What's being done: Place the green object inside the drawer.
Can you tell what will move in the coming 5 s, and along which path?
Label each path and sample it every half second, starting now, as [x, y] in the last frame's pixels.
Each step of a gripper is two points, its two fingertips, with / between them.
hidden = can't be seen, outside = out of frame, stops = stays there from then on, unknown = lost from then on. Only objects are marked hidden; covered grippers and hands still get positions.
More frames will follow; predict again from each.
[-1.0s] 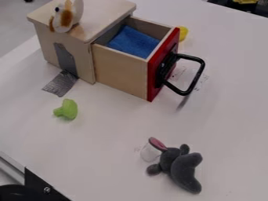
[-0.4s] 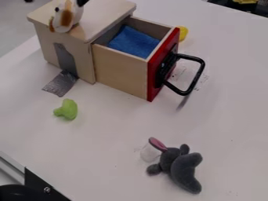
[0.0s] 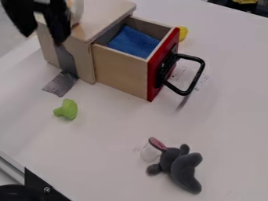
green toy broccoli: [67, 110] [67, 110] [68, 115] [67, 120] [60, 123] [58, 123] [60, 122] [60, 122] [60, 122] [68, 98] [94, 50]
black robot gripper: [28, 36]/[59, 44] [42, 84]/[70, 91] [50, 104]/[77, 112] [57, 115]/[81, 123] [64, 118]/[74, 121] [60, 112]/[74, 117] [49, 99]/[78, 110] [43, 118]/[71, 129] [43, 126]/[70, 136] [52, 103]/[77, 110] [79, 56]/[105, 61]

